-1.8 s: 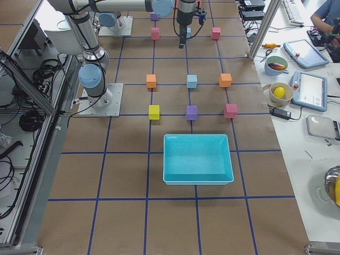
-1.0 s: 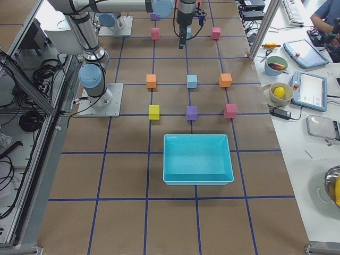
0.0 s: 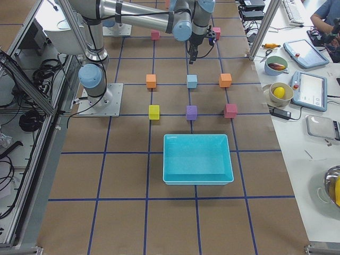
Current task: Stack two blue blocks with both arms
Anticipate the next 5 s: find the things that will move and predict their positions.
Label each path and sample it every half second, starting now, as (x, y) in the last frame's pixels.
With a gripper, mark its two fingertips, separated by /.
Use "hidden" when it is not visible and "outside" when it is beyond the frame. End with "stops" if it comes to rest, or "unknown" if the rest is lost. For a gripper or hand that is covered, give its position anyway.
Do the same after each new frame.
light blue block: (192, 81) (192, 81) (192, 81) (192, 81) (192, 75) (193, 68) (193, 63) (191, 58) (190, 55) stops
left gripper: (191, 64)/(191, 58) (191, 75)/(191, 69) (191, 81)/(191, 74) (191, 85)/(191, 78) (192, 79)/(192, 72) (194, 72)/(193, 66) (194, 66)/(193, 60) (192, 61)/(191, 55) (190, 58)/(190, 52) stops

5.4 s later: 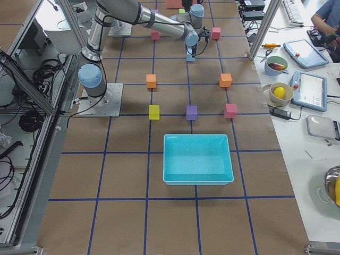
light blue block: hidden hidden hidden hidden (194, 35) (194, 39) (193, 45) (192, 47) stops
left gripper: (193, 57)/(193, 51) (197, 58)/(197, 52) (197, 59)/(197, 53) (194, 61)/(195, 55) (188, 53)/(188, 48) (185, 50)/(185, 45) (183, 51)/(184, 45) (183, 53)/(183, 47) (181, 52)/(182, 47) (179, 51)/(179, 46) (177, 50)/(177, 45)
right gripper: (188, 25)/(188, 21) (188, 33)/(188, 28) (188, 35)/(188, 29) (190, 33)/(190, 28) (195, 35)/(194, 30) (196, 41)/(195, 36) (195, 47)/(194, 42) (194, 50)/(193, 44) (191, 43)/(191, 37) (188, 33)/(188, 28) (185, 24)/(185, 19)

